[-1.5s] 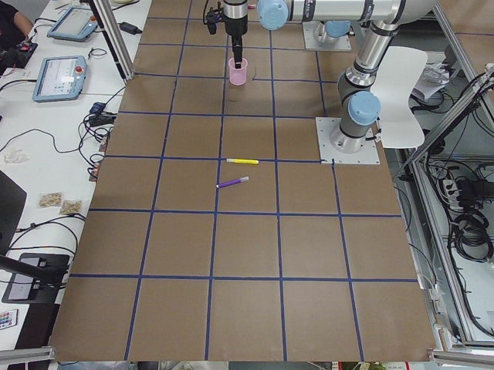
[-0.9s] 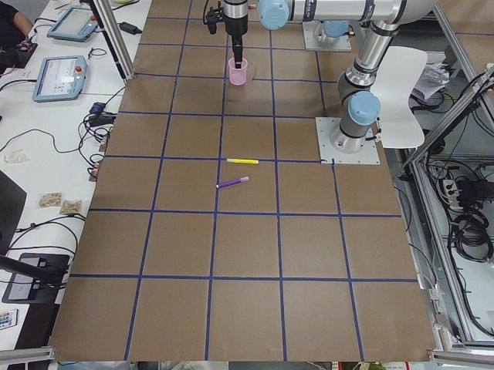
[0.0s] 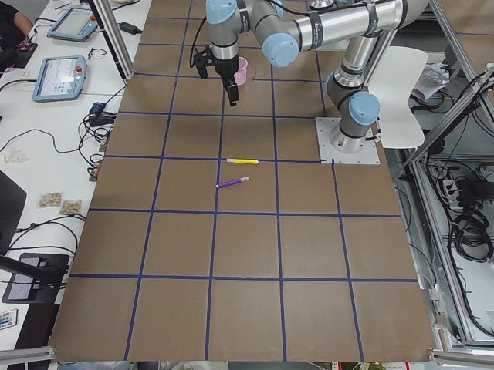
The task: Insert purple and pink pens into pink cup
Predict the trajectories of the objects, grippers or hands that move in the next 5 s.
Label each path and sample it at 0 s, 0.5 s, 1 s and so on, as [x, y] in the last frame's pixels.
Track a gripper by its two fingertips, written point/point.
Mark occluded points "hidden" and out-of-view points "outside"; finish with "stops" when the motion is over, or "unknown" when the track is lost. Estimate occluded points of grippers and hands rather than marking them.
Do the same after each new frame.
purple pen: [232, 183] [232, 183] [232, 183] [232, 183] [232, 183] [232, 183] [232, 183] [229, 180] [225, 178] [219, 159] [212, 140]
pink pen: hidden hidden [245, 8] [243, 6] [238, 3] [233, 0] [227, 18] [229, 33] [233, 47] hidden hidden
left gripper: [233, 106]/[235, 100] [231, 138]/[231, 132] [229, 170]/[228, 164] [227, 185]/[225, 179] [225, 188]/[223, 181] [224, 190]/[222, 183] [224, 189]/[222, 184] [220, 186]/[219, 182] [216, 182]/[215, 178] [210, 163]/[209, 159] [203, 142]/[203, 139]
right gripper: outside outside [239, 10]/[239, 7] outside outside outside [218, 19]/[220, 16] [222, 30]/[224, 27] [226, 43]/[228, 40] [227, 48]/[230, 45] [229, 52]/[231, 49]

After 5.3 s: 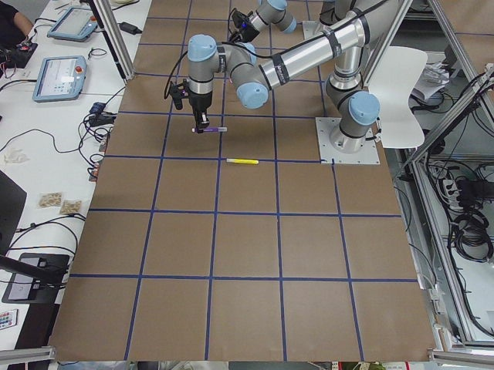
purple pen: [209, 129] [208, 105] [212, 78] [217, 59] [224, 60] [230, 61] [233, 63] [234, 65] stops
left gripper: [200, 132]/[200, 128] [198, 107]/[198, 104] [203, 79]/[204, 75] [209, 59]/[210, 56] [216, 59]/[217, 56] [223, 60]/[224, 57] [227, 61]/[229, 57] [226, 61]/[228, 57] [222, 61]/[224, 57] [218, 62]/[220, 57] [221, 68]/[222, 64]
right gripper: [229, 54]/[232, 51] [225, 38]/[227, 34] outside outside outside outside outside outside outside outside outside

